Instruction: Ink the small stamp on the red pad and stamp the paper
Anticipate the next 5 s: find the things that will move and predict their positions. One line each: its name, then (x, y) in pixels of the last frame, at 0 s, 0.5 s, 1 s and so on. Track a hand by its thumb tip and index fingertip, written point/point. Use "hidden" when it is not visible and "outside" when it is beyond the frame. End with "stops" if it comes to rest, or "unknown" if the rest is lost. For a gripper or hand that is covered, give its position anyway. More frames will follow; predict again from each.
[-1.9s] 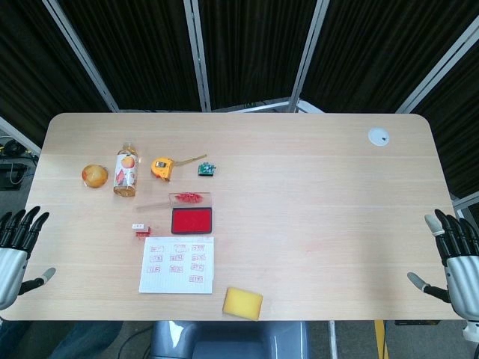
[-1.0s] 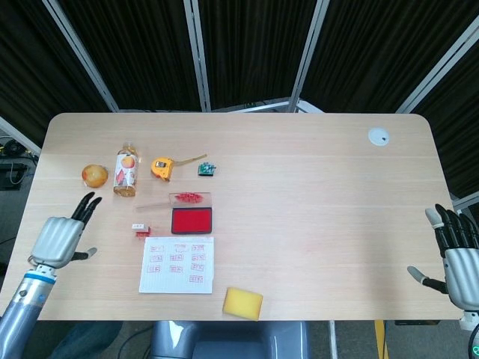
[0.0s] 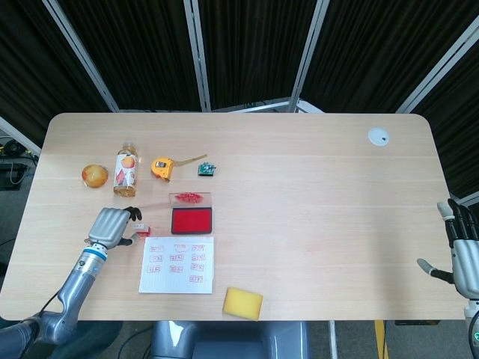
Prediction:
small white and red stamp: (141, 230) (141, 230) (142, 230) (146, 228) (163, 221) (184, 217) (186, 219) (186, 221) (184, 221) (175, 239) (167, 261)
left robot hand: (137, 235)/(141, 218) (138, 234)/(141, 220) (141, 230)/(142, 222) (146, 229)/(146, 222) (163, 224)/(162, 216) (187, 218)/(185, 210) (187, 222)/(186, 213) (187, 223)/(186, 214) (187, 222)/(186, 214) (177, 241)/(177, 233) (169, 264)/(171, 256)
right robot hand: (418, 260)/(439, 203) (421, 259)/(442, 202) (422, 258)/(443, 201) (422, 257)/(444, 200) (425, 255)/(448, 199) (430, 254)/(457, 197) (432, 253)/(459, 197) (434, 252)/(461, 196) (434, 252)/(462, 196) (432, 253)/(458, 197) (430, 254)/(456, 197)

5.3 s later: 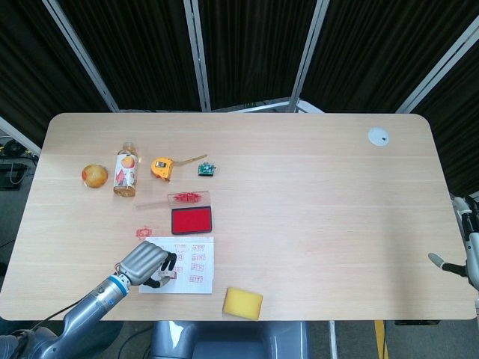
small white and red stamp: (167, 274) (170, 276) (171, 277) (171, 278) (170, 277) (160, 262) (143, 239) (128, 227) (133, 228) (138, 230) (138, 231)
left robot hand: (168, 278)/(171, 270) (171, 280)/(173, 271) (172, 281)/(174, 274) (173, 282)/(174, 274) (172, 281)/(174, 274) (161, 266)/(162, 258) (144, 242)/(143, 234) (129, 230)/(128, 222) (134, 231)/(133, 223) (138, 233)/(138, 225) (136, 232)/(138, 223)

